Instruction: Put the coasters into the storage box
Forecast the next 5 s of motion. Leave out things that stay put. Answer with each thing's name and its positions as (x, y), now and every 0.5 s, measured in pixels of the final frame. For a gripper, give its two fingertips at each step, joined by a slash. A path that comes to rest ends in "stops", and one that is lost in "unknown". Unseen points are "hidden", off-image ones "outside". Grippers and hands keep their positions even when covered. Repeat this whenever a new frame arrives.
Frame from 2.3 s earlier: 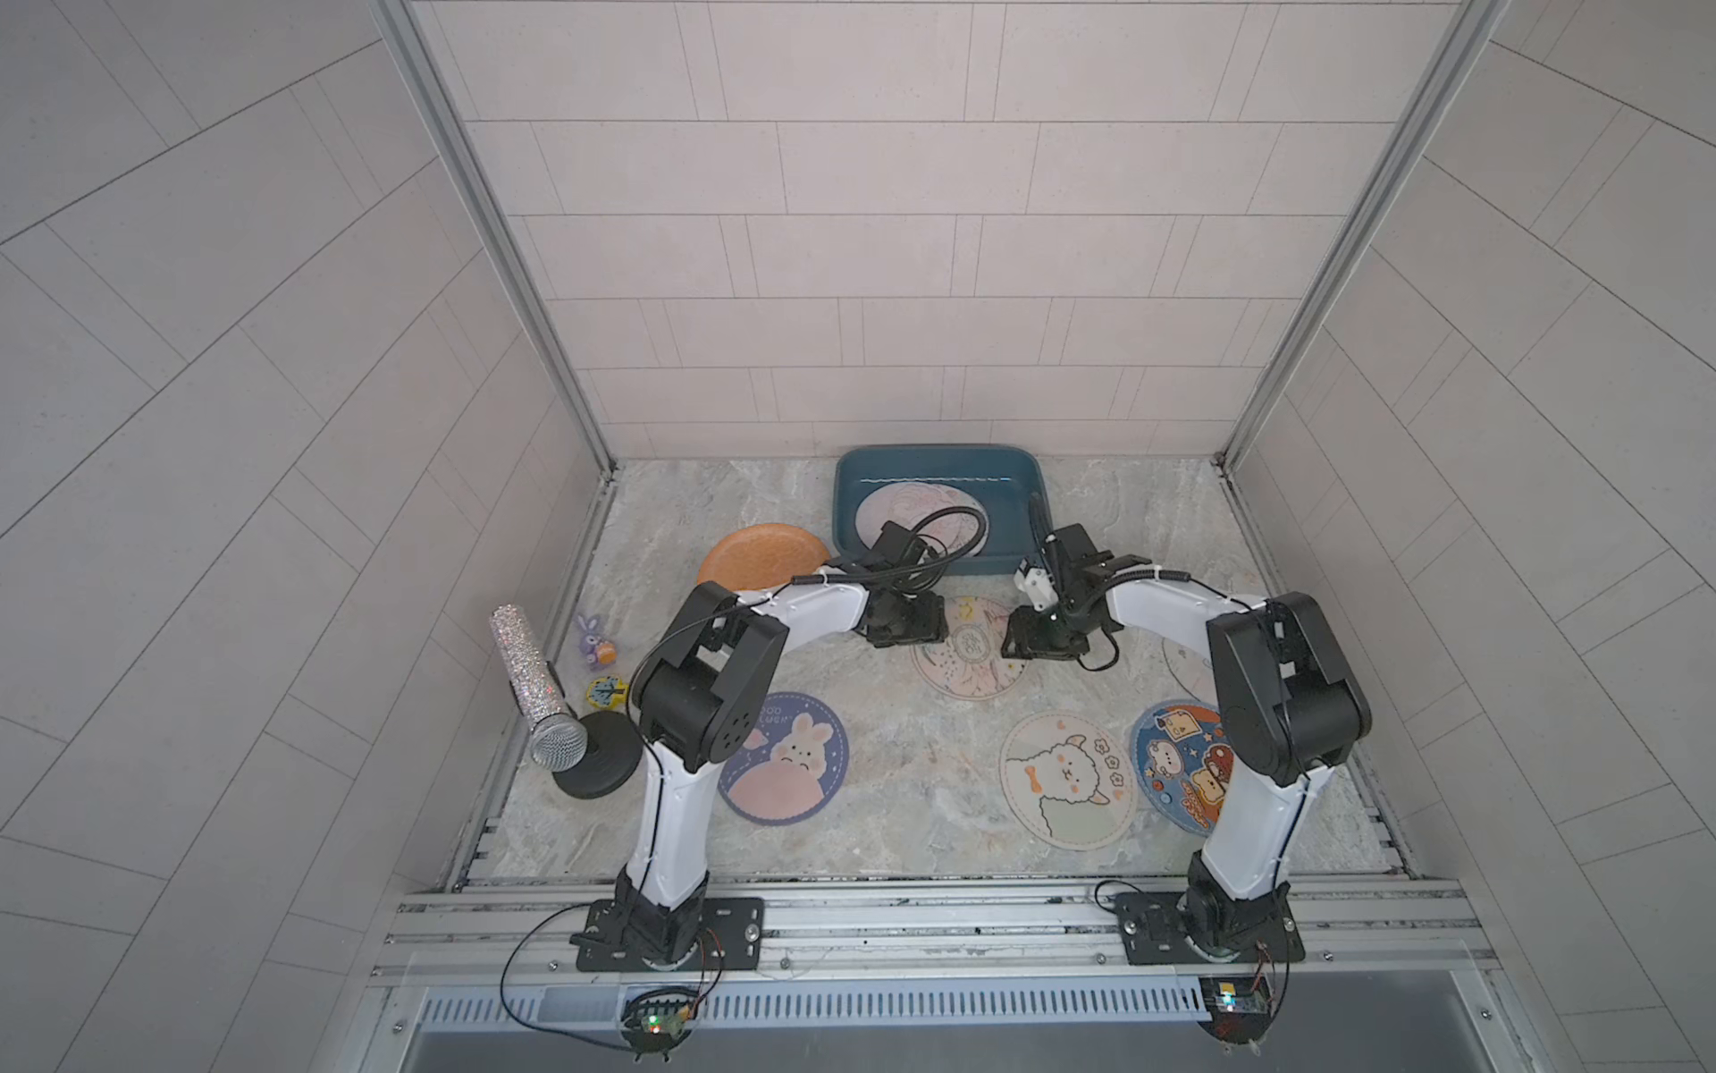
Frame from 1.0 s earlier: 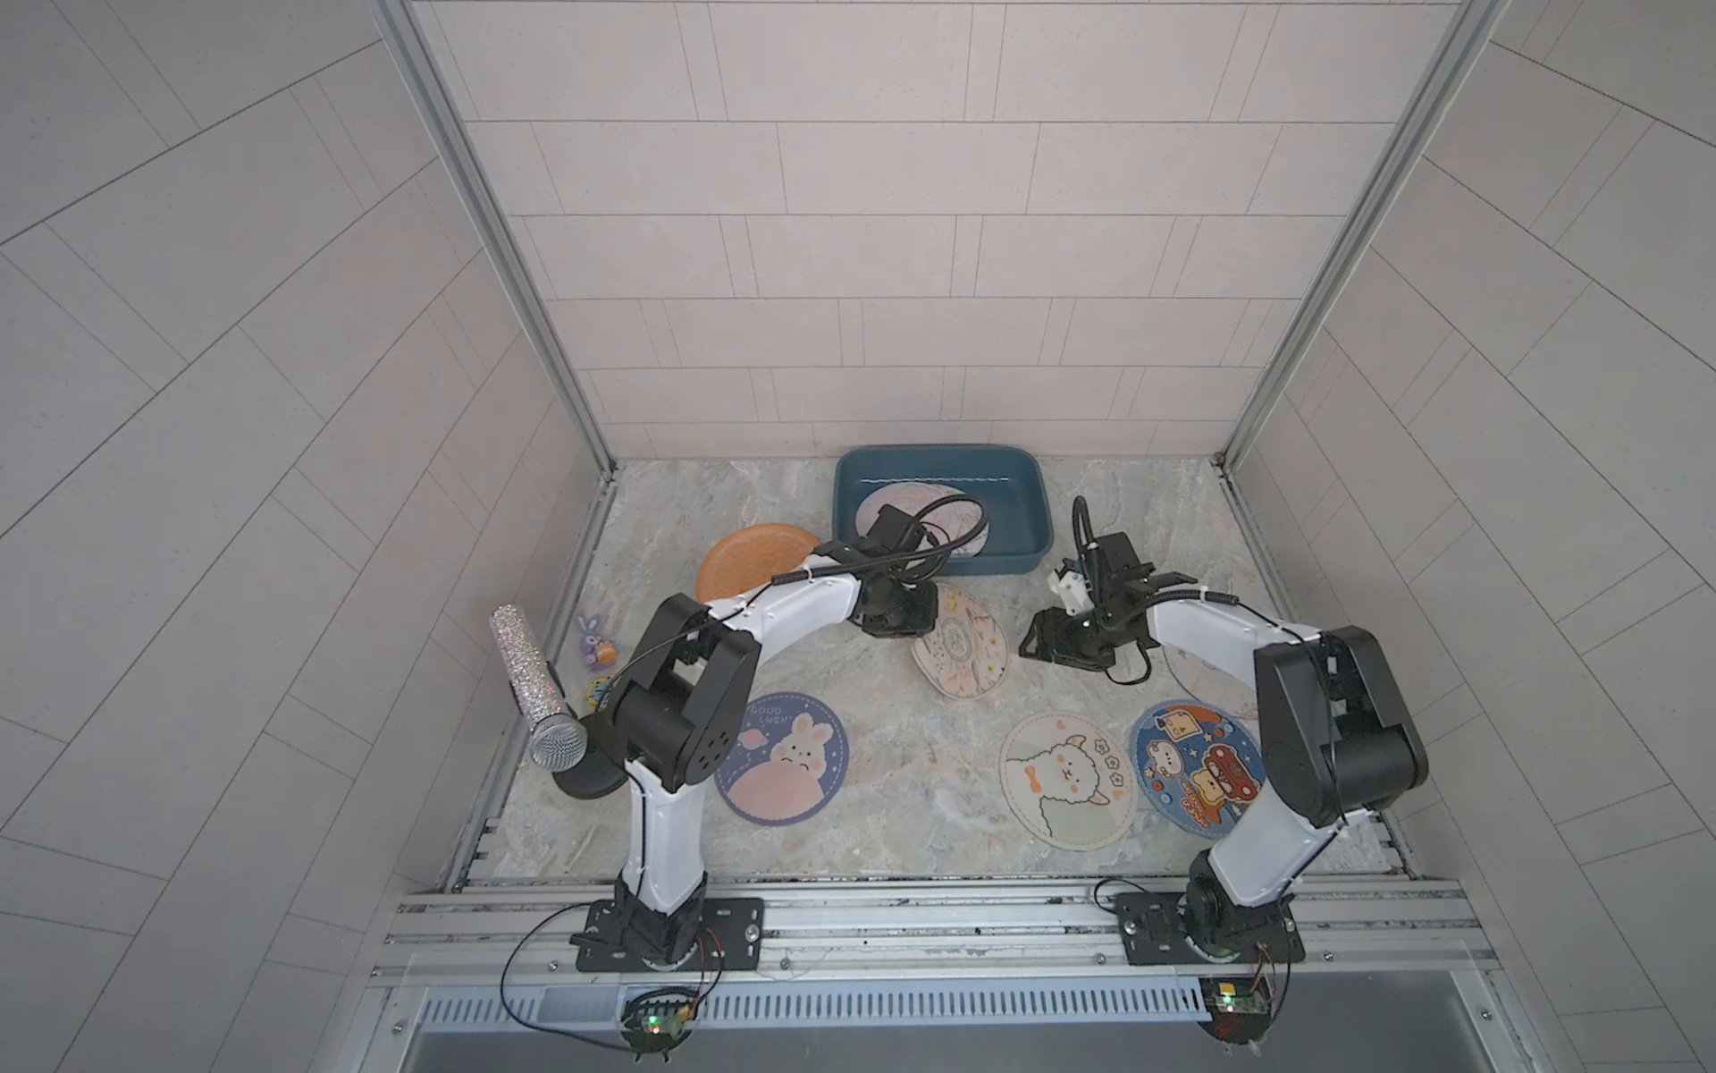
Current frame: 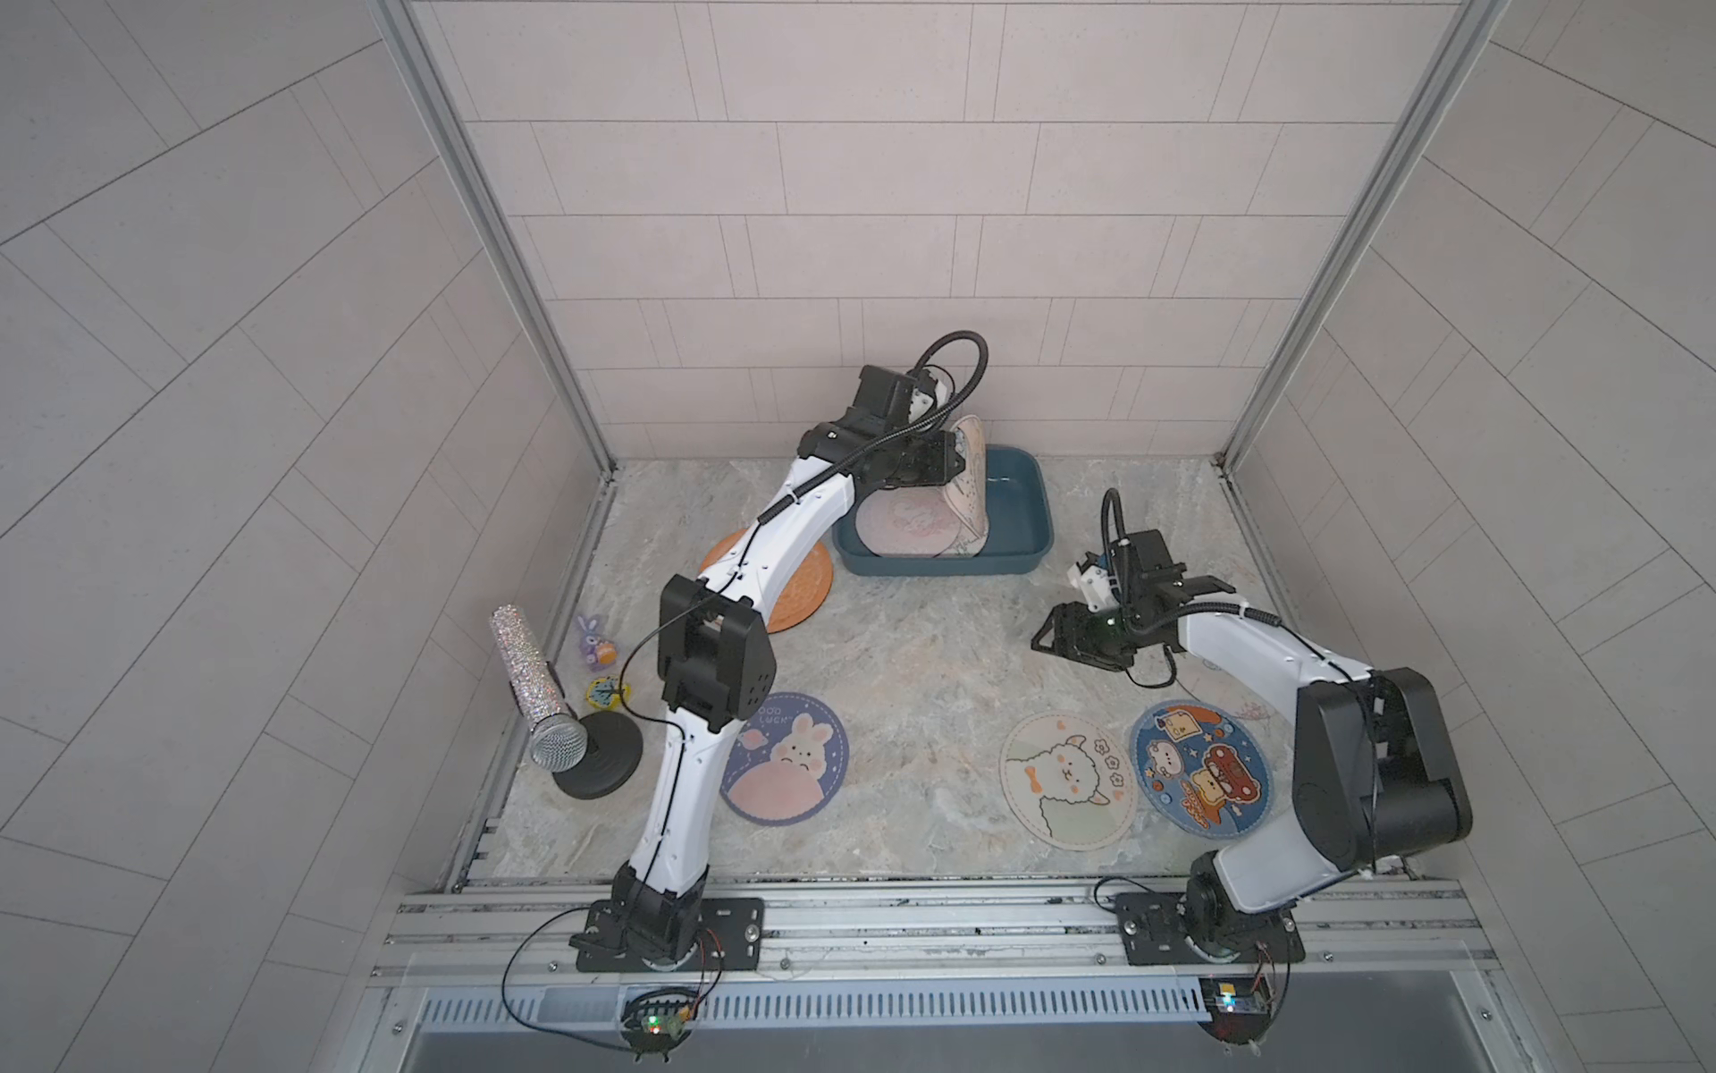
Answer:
pastel floral coaster: (965, 486) (935, 501) (922, 518) stops
cream alpaca coaster: (1070, 781) (1070, 781) (1070, 781) (1070, 781) (1070, 781) (1070, 781) (1070, 781) (1070, 781) (1070, 781) (1058, 777) (1022, 771)
left gripper: (965, 469)/(963, 459) (928, 482)/(925, 469) (911, 492)/(903, 470) (916, 502)/(908, 477) (913, 530)/(904, 503) (910, 558)/(899, 529) (909, 568)/(898, 539) (909, 566)/(898, 536) (908, 567)/(898, 538) (904, 575)/(894, 544) (896, 596)/(889, 565)
right gripper: (1046, 620)/(1032, 646) (1046, 620)/(1033, 646) (1054, 625)/(1041, 653) (1077, 653)/(1059, 686) (1087, 688)/(1070, 724) (1097, 723)/(1081, 762) (1093, 733)/(1080, 776) (1088, 737)/(1075, 780) (1085, 736)/(1071, 779) (1066, 727)/(1053, 771) (1024, 707)/(1012, 748)

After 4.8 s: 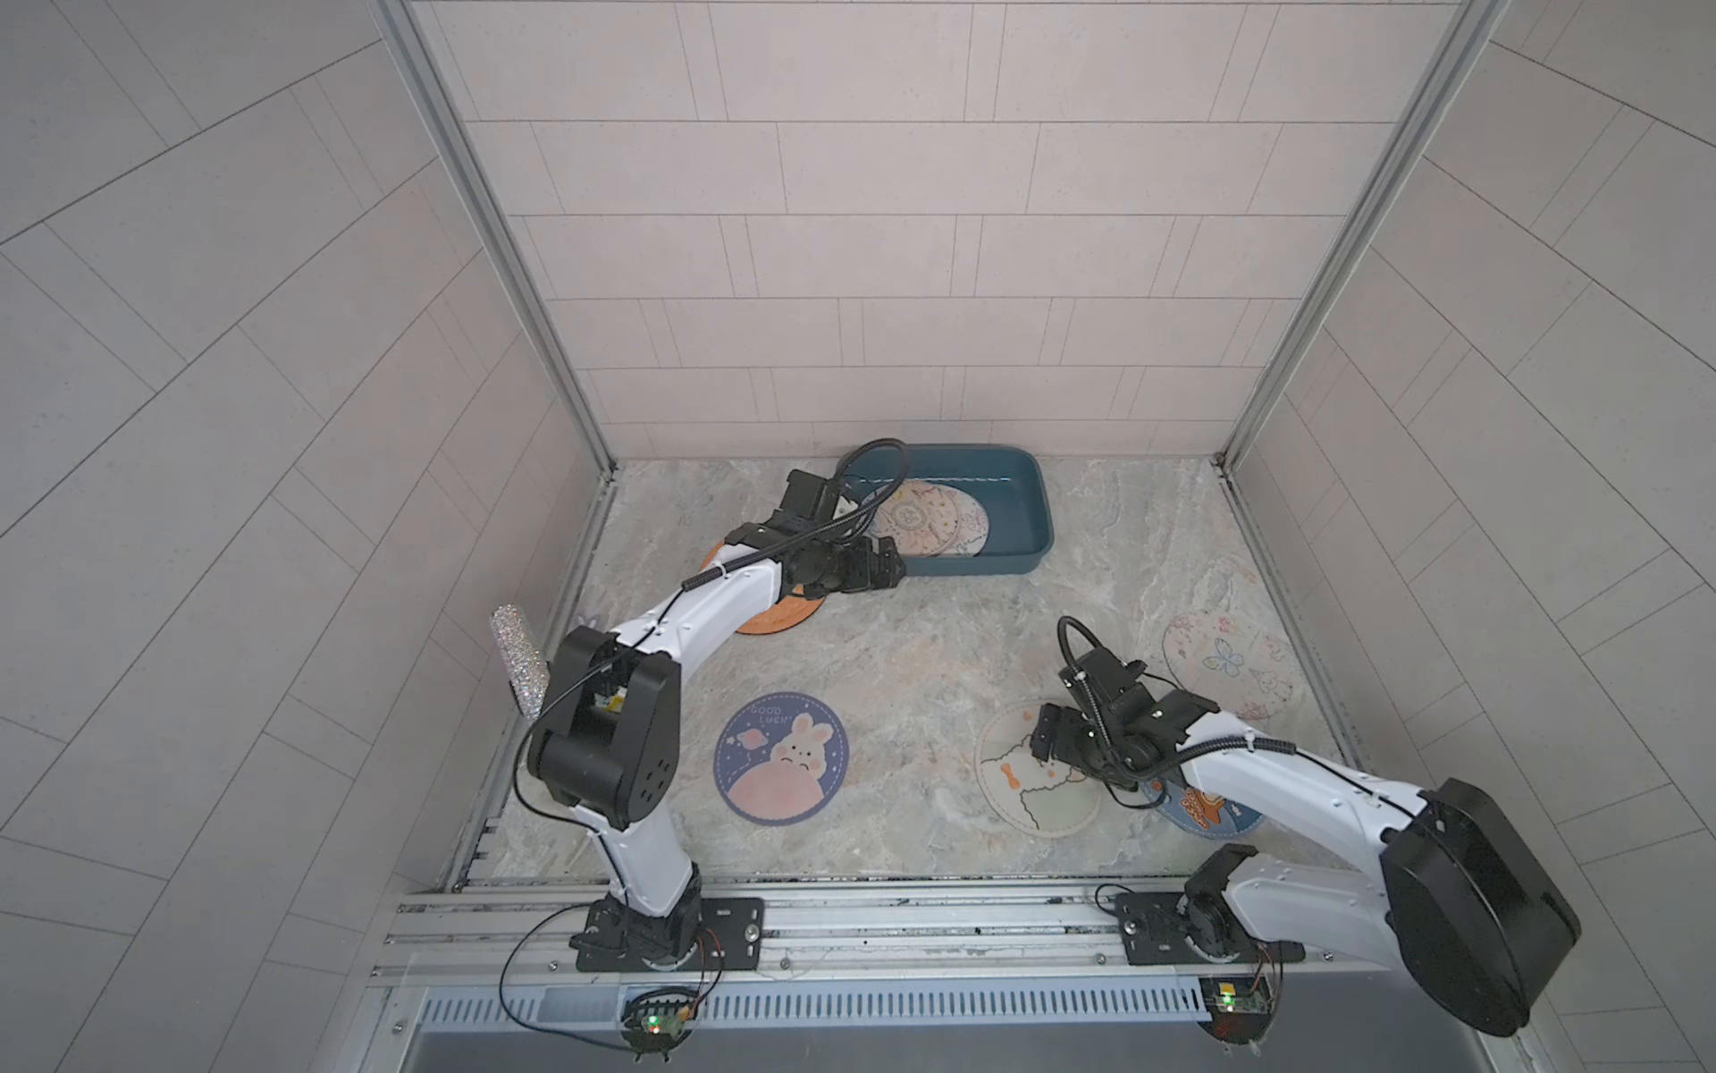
cream alpaca coaster: (1040, 773) (1000, 770) (988, 770) (987, 770) (987, 770) (991, 770) (992, 751) (995, 663) (933, 565) (877, 491) (922, 512)
left gripper: (901, 579)/(893, 547) (896, 627)/(890, 597) (924, 706)/(916, 674) (932, 746)/(927, 717) (940, 749)/(939, 719) (943, 748)/(943, 721) (933, 719)/(933, 687) (874, 671)/(866, 633) (841, 671)/(831, 633) (820, 671)/(810, 633) (807, 679)/(796, 638)
right gripper: (1043, 711)/(1032, 754) (1009, 706)/(996, 747) (1027, 722)/(1019, 765) (1032, 734)/(1022, 776) (1021, 728)/(1010, 764) (1028, 739)/(1020, 766) (1030, 724)/(1022, 740) (1000, 641)/(992, 655) (943, 546)/(935, 557) (893, 472)/(885, 483) (955, 494)/(947, 510)

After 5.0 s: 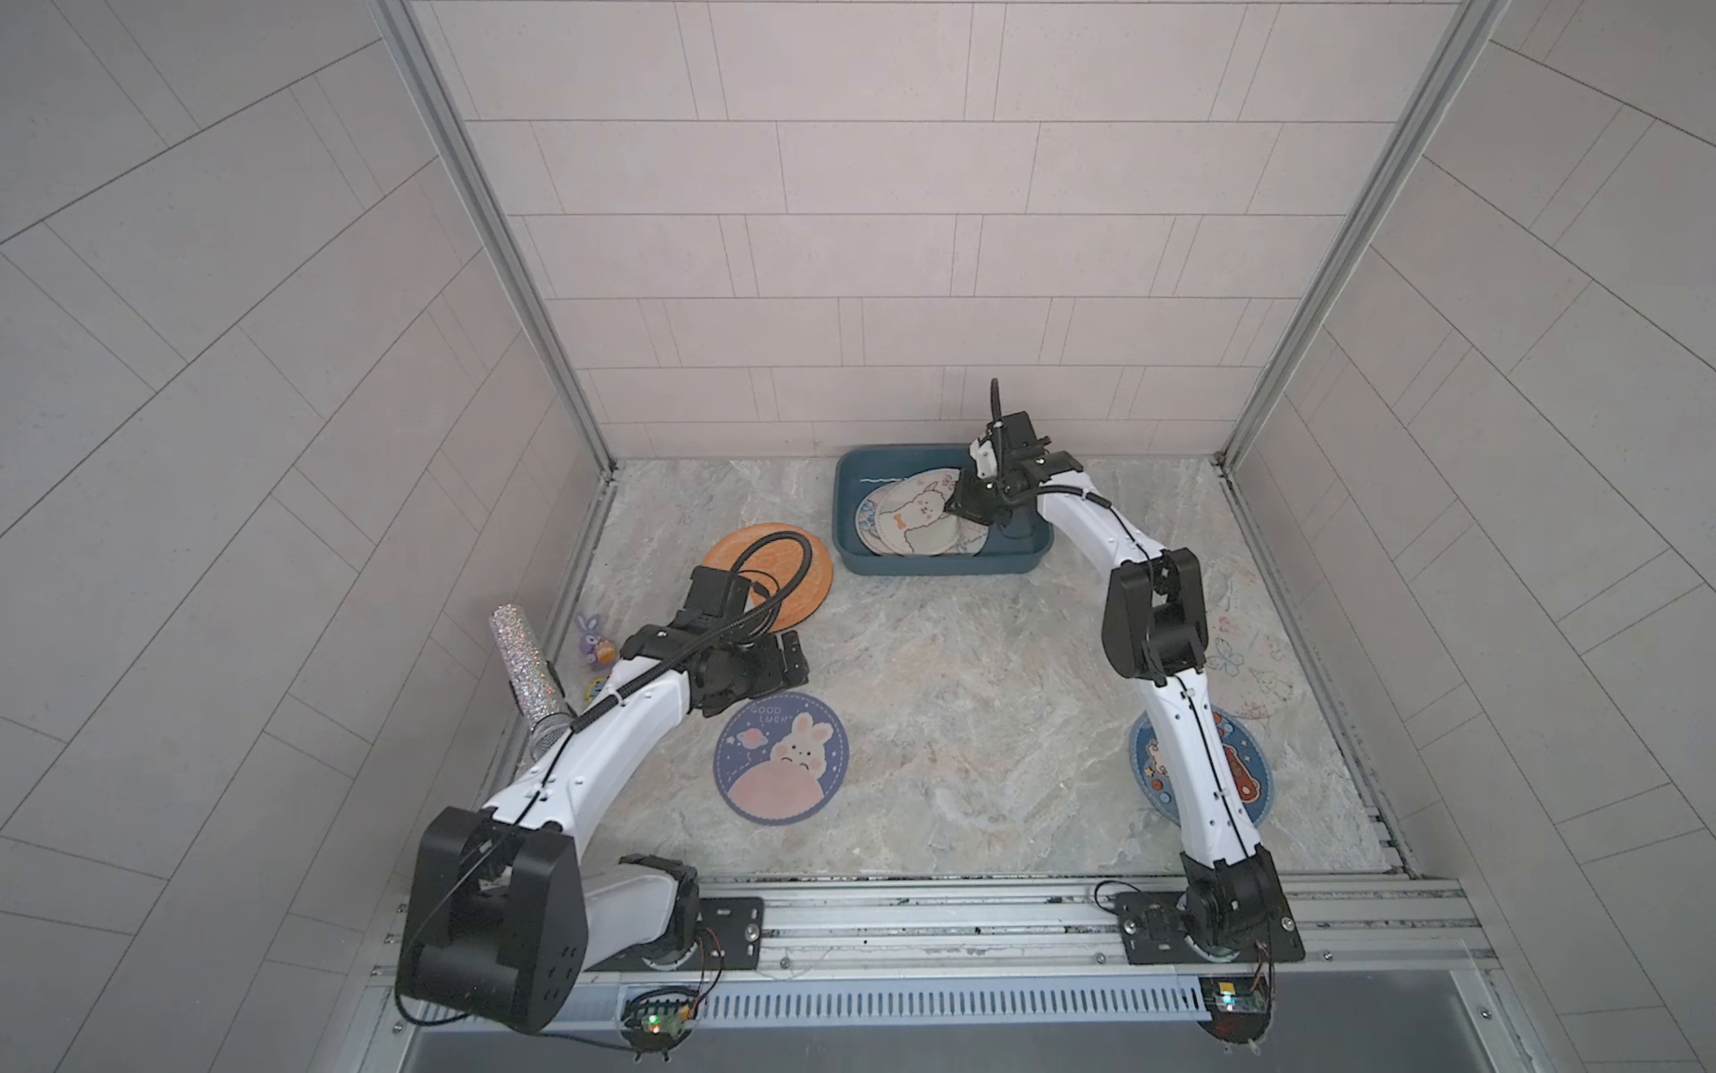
purple bunny coaster: (780, 756) (780, 756) (780, 756) (782, 756) (793, 750) (808, 747) (812, 746) (812, 746) (810, 744) (810, 745) (818, 722)
left gripper: (807, 679)/(796, 638) (783, 703)/(772, 660) (783, 733)/(765, 693) (788, 749)/(768, 712) (808, 738)/(791, 698) (818, 743)/(804, 702) (814, 748)/(803, 712) (810, 746)/(800, 714) (812, 741)/(801, 714) (803, 740)/(799, 723) (810, 712)/(807, 696)
right gripper: (955, 494)/(947, 510) (955, 477)/(941, 502) (950, 536)/(936, 564) (943, 591)/(931, 620) (929, 629)/(916, 663) (902, 670)/(895, 705) (876, 709)/(875, 744) (858, 705)/(858, 736) (855, 701)/(853, 730) (855, 700)/(853, 732) (881, 686)/(872, 718)

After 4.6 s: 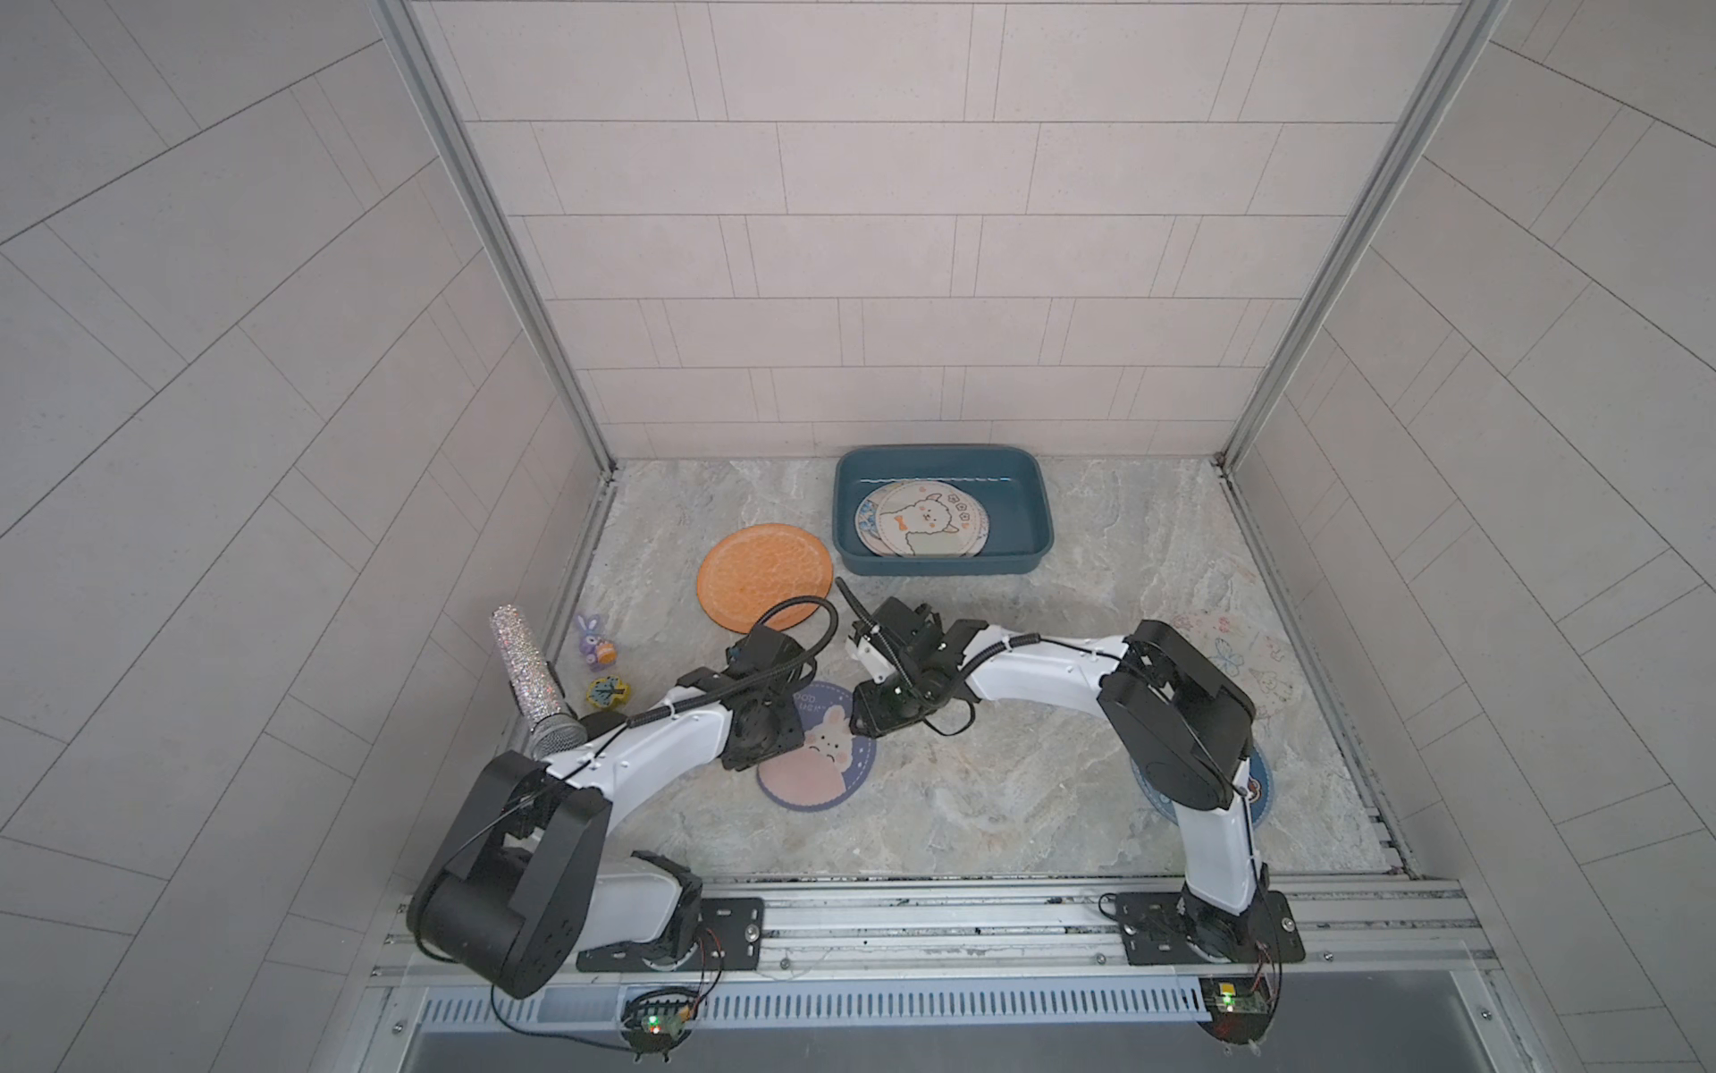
purple bunny coaster: (810, 746) (819, 718) (841, 649) (876, 543) (893, 516) (903, 518) stops
left gripper: (802, 740)/(799, 724) (811, 707)/(808, 691) (839, 635)/(836, 619) (884, 527)/(881, 514) (904, 502)/(901, 486) (915, 506)/(911, 486) (927, 509)/(922, 486) (918, 525)/(905, 493) (915, 553)/(902, 520) stops
right gripper: (855, 700)/(853, 732) (885, 684)/(875, 716) (920, 670)/(903, 703) (960, 660)/(937, 692) (993, 651)/(969, 682) (1024, 642)/(1000, 673) (1054, 634)/(1030, 663) (1152, 641)/(1130, 680) (1228, 663)/(1201, 697) (1243, 697)/(1213, 727) (1233, 692)/(1203, 723)

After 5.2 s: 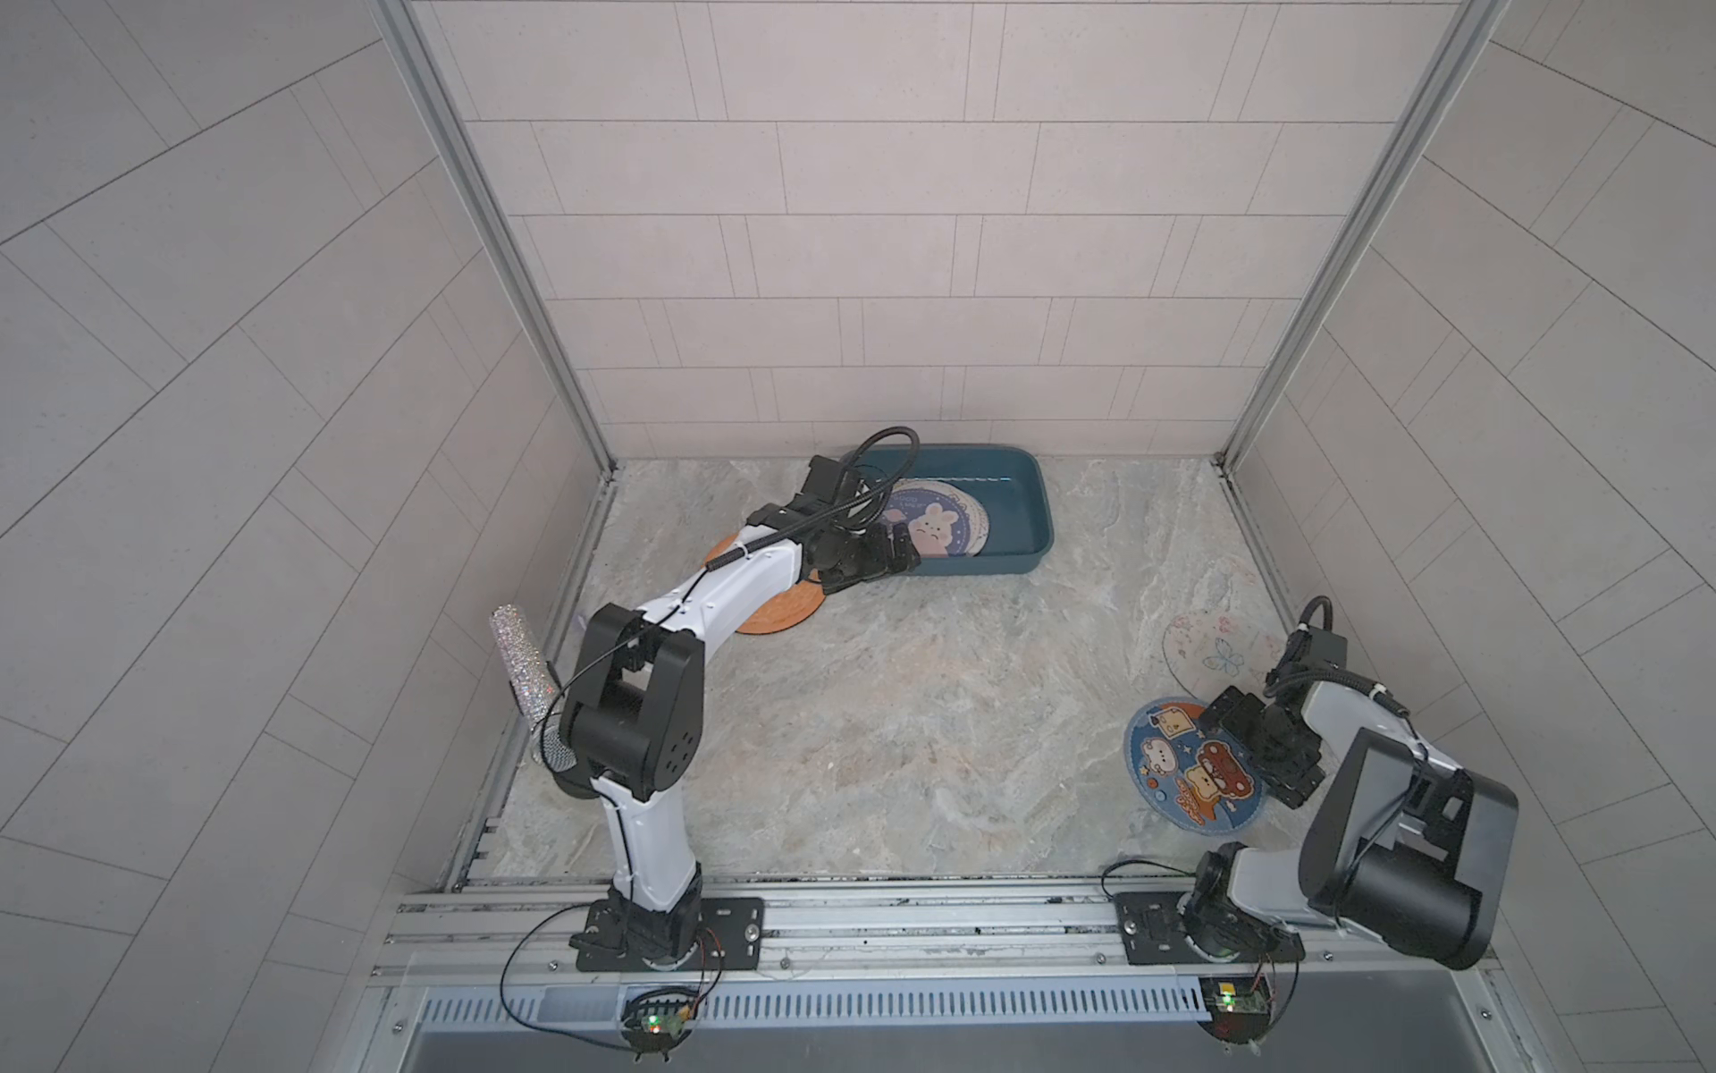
blue cartoon animal coaster: (1193, 765) (1163, 751) (1114, 740) (1058, 740) (1011, 751) (1011, 751) (1008, 751) (1000, 747) (992, 731) (984, 699) (975, 550)
left gripper: (917, 563)/(904, 528) (919, 571)/(905, 538) (927, 584)/(914, 549) (935, 616)/(925, 580) (947, 679)/(938, 638) (958, 714)/(952, 675) (967, 734)/(961, 699) (965, 732)/(961, 707) (962, 719)/(961, 701) (960, 686)/(962, 670) (965, 558)/(965, 544)
right gripper: (1228, 689)/(1198, 722) (1193, 674)/(1165, 707) (1150, 656)/(1125, 690) (1099, 652)/(1069, 684) (1056, 665)/(1027, 700) (1055, 689)/(1032, 727) (1054, 704)/(1034, 743) stops

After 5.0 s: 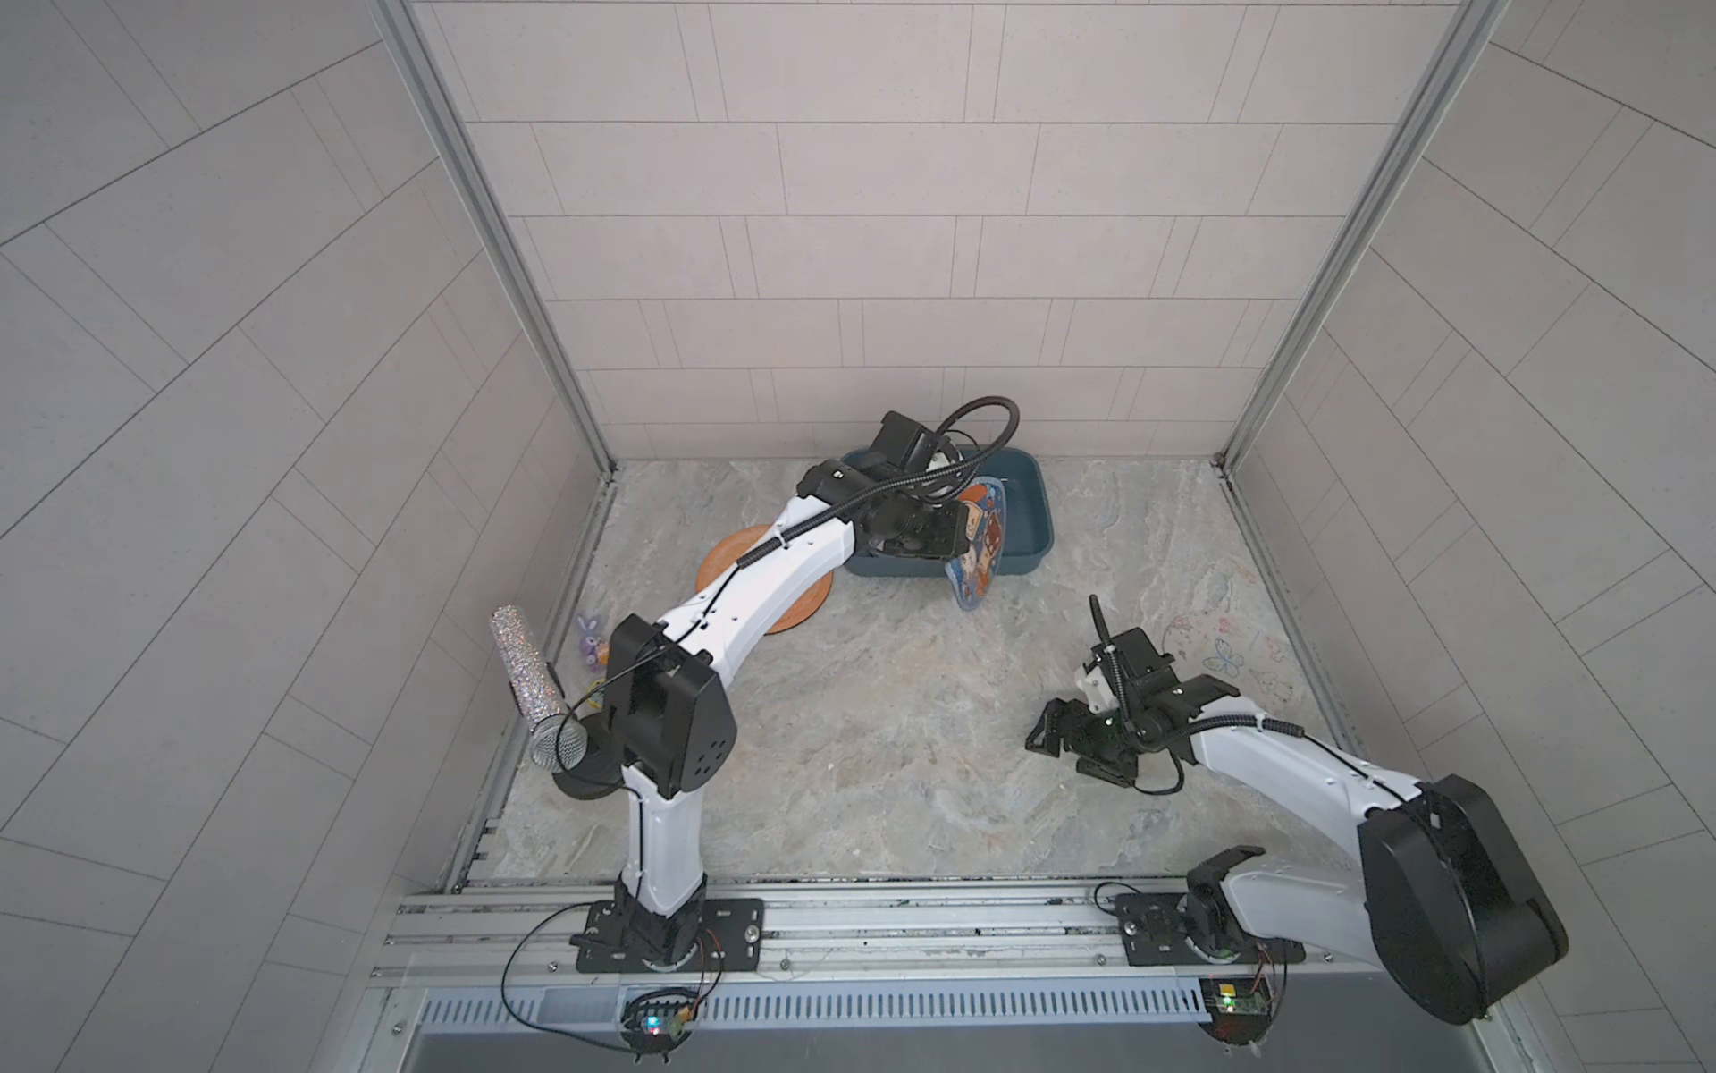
blue cartoon animal coaster: (976, 542) (966, 510) (937, 509) (914, 518) stops
pale pink-rimmed patterned coaster: (1231, 663) (1231, 663) (1231, 663) (1231, 663) (1231, 663) (1231, 663) (1231, 663) (1231, 663) (1229, 662) (1204, 655) (1157, 645)
left gripper: (965, 550)/(965, 536) (959, 510)/(957, 496) (929, 506)/(926, 490) (907, 519)/(902, 498) (907, 530)/(900, 501) (902, 550)/(894, 518) (903, 560)/(893, 527) stops
right gripper: (1048, 705)/(1027, 748) (1054, 697)/(1031, 738) (1058, 692)/(1034, 734) (1061, 681)/(1036, 722) (1115, 645)/(1093, 683) (1198, 614)/(1176, 649) (1242, 605)/(1221, 637) (1252, 600)/(1231, 632) (1253, 595)/(1232, 627) (1226, 588)/(1205, 623) (1179, 578)/(1159, 618)

